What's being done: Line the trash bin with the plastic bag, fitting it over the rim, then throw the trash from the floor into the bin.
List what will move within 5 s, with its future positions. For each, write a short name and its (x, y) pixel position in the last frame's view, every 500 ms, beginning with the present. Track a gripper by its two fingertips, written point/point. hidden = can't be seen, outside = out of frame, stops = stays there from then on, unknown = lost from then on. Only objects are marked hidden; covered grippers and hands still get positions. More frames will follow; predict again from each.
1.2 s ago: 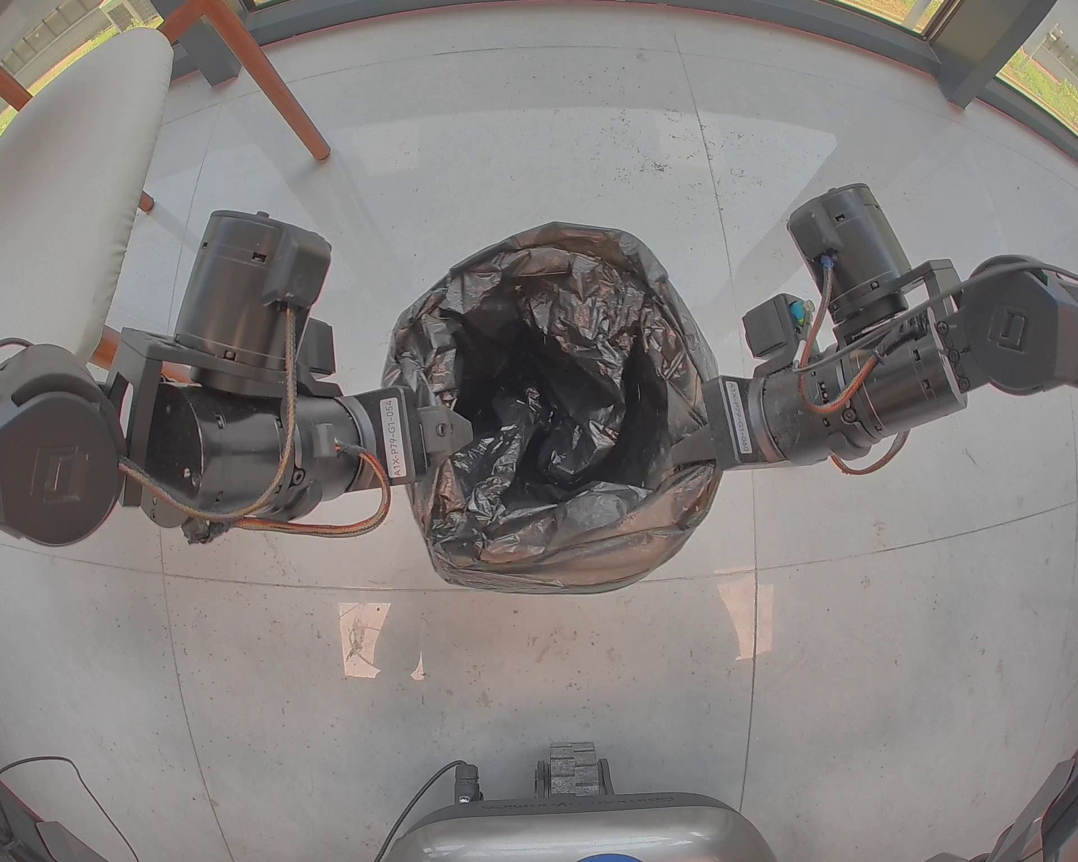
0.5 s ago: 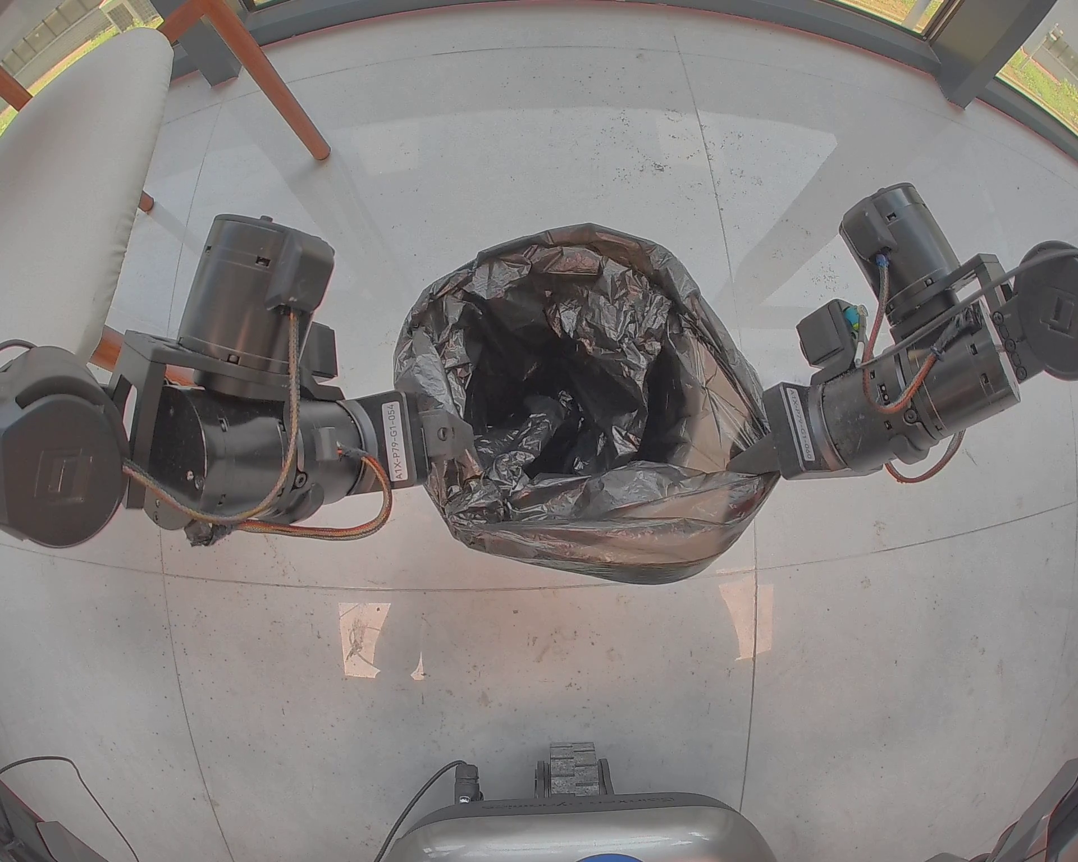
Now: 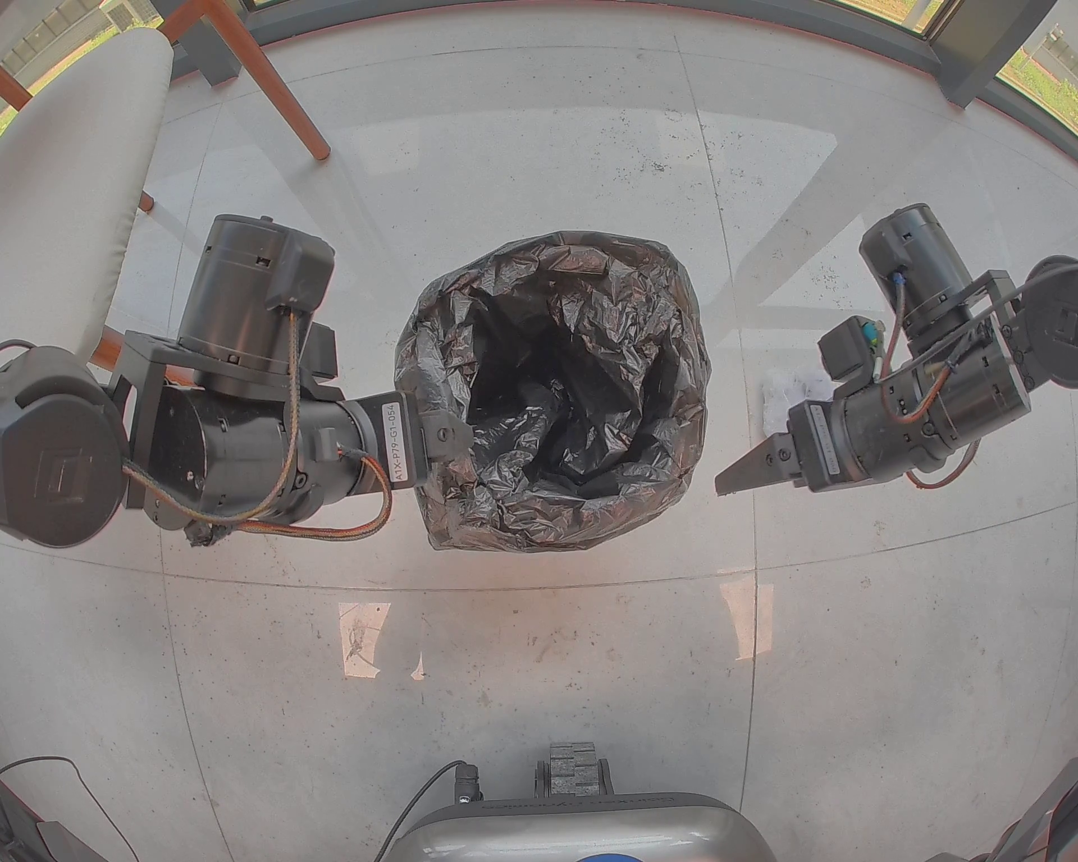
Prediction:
crumpled white trash: (800, 409) (800, 409) (800, 409) (801, 408) (800, 360) (749, 293) (630, 306) (583, 348) (554, 397) stops
robot's left gripper: (343, 458)/(461, 439) (330, 452)/(447, 430) (302, 429)/(419, 401) (305, 425)/(422, 401) (300, 424)/(417, 400) (303, 409)/(419, 380) (304, 407)/(420, 378) (305, 388)/(420, 355) (207, 324)/(308, 282) outside/(35, 543) (24, 700)/(85, 720)
robot's right gripper: (724, 491)/(798, 484) (833, 439)/(898, 451) (801, 415)/(861, 427) (802, 409)/(826, 414) (828, 368)/(832, 369) (773, 284)/(778, 287) (646, 307)/(653, 308) (628, 286)/(714, 306) (939, 372)/(982, 391) (1077, 609)/outside (989, 738)/(1048, 691)

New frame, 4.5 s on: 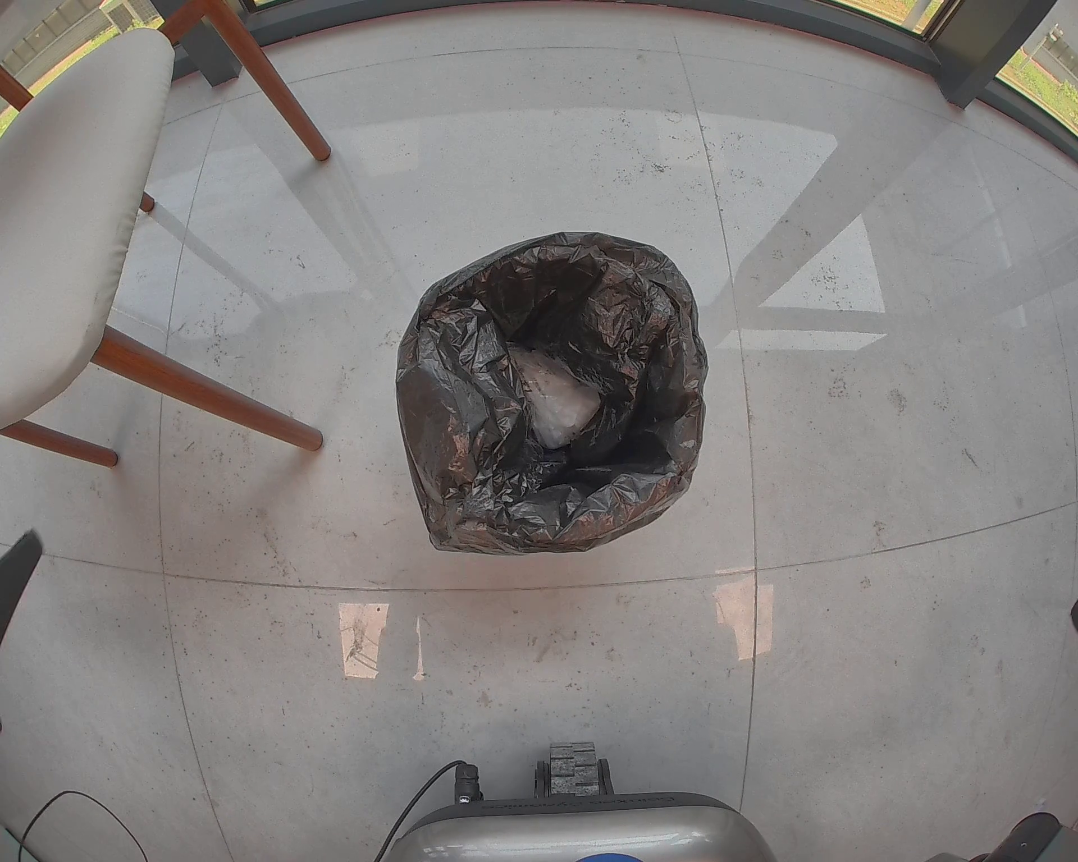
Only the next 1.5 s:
robot's left gripper: outside/(35, 543) (24, 700)/(85, 720) (53, 715)/(125, 754) (5, 716)/(66, 716)
robot's right gripper: (1077, 609)/outside (989, 738)/(1048, 691) (1008, 720)/(1068, 686) (1009, 727)/(1069, 684)

